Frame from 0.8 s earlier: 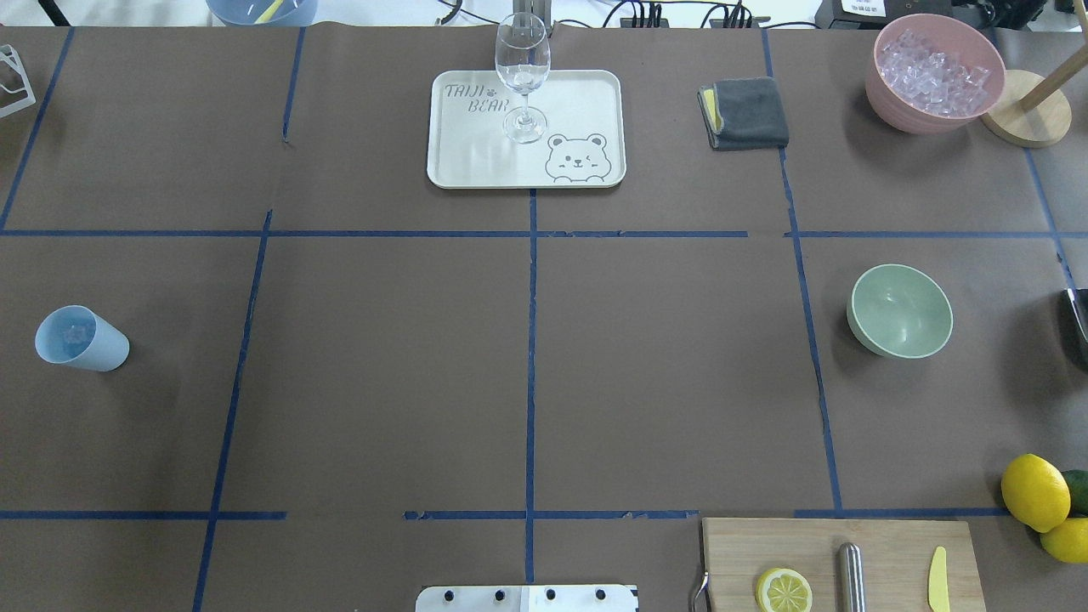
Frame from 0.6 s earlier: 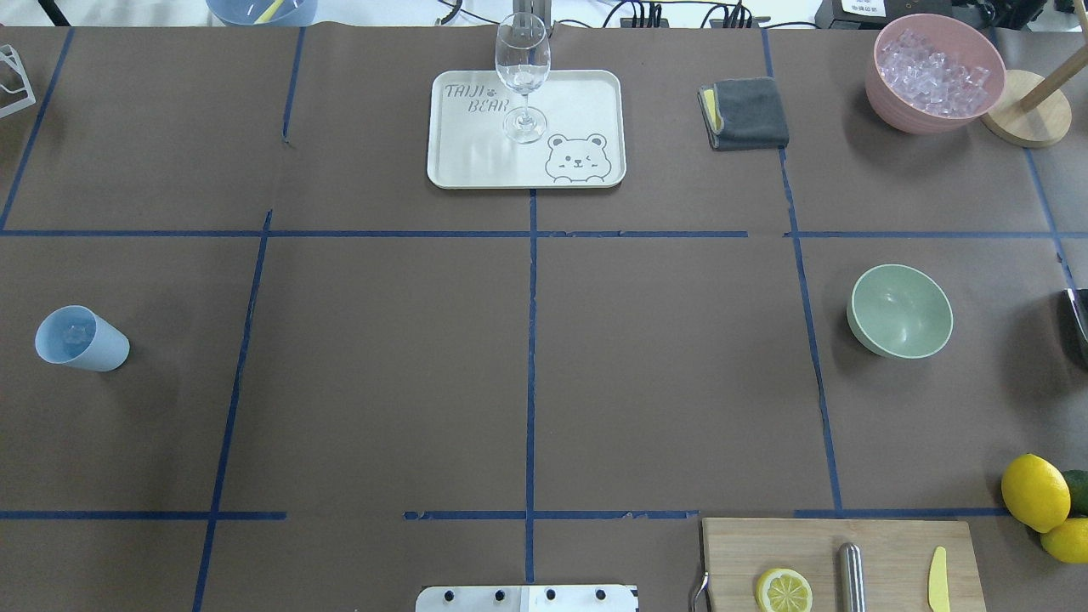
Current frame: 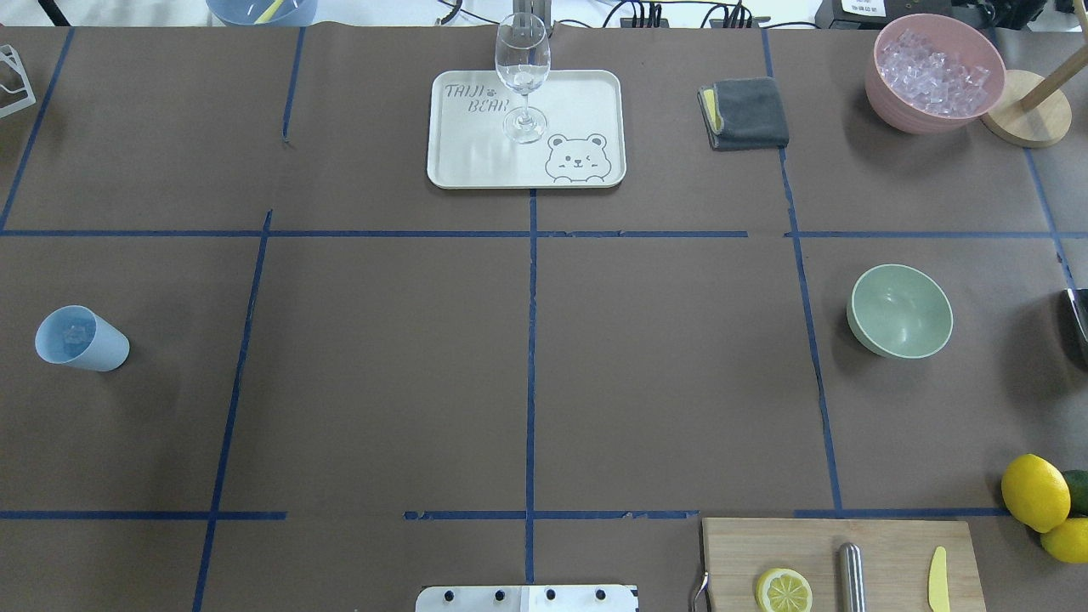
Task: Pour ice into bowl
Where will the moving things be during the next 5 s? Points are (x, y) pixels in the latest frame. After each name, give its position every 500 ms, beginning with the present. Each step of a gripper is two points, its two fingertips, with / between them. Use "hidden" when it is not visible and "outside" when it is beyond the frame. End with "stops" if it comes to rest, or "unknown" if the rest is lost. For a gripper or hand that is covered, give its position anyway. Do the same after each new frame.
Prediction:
green bowl: (899, 311) (899, 311) (899, 311) (899, 311) (899, 311) (899, 311) (899, 311) (898, 320) (860, 295) (713, 307) (558, 322)
robot's right gripper: outside outside (1064, 266)/outside (953, 286)/(1010, 287) (926, 307)/(981, 308) (911, 323)/(963, 320) (914, 327)/(961, 325) (931, 328)/(939, 327) (901, 304)/(905, 304) (746, 310)/(749, 311) (561, 350)/(565, 351)

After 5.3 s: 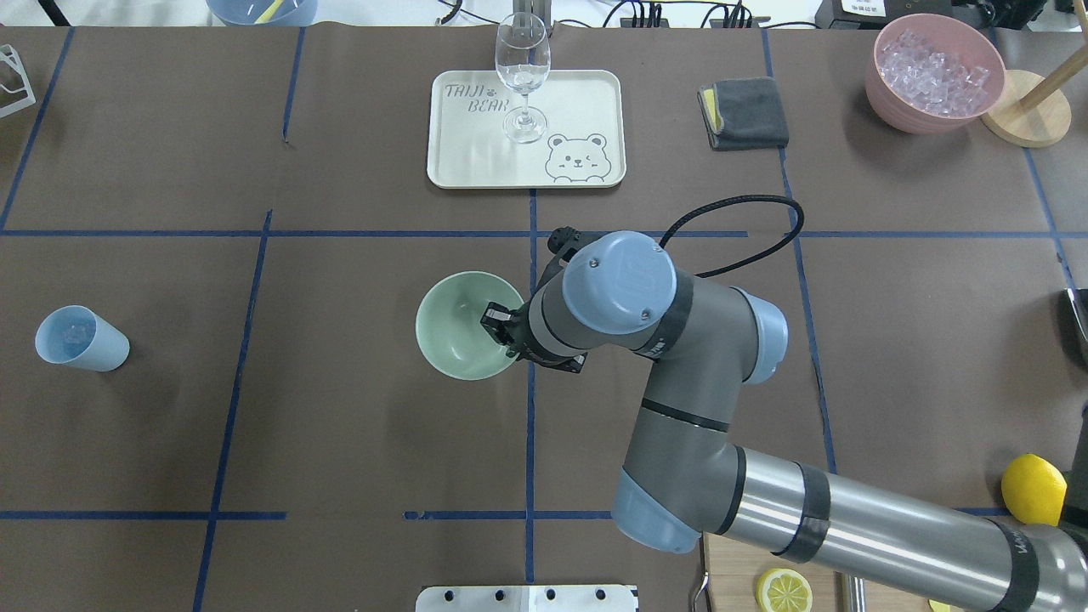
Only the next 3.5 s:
green bowl: (471, 325) (455, 333) (453, 348) stops
robot's left gripper: outside outside outside outside outside outside outside/(57, 274) (17, 339)/(81, 336)
robot's right gripper: (509, 351)/(513, 353) (496, 367)/(500, 368) (498, 371)/(502, 373) (490, 368)/(509, 378) (469, 349)/(516, 373) (529, 284)/(589, 321) (643, 260)/(703, 293) (667, 262)/(727, 293)

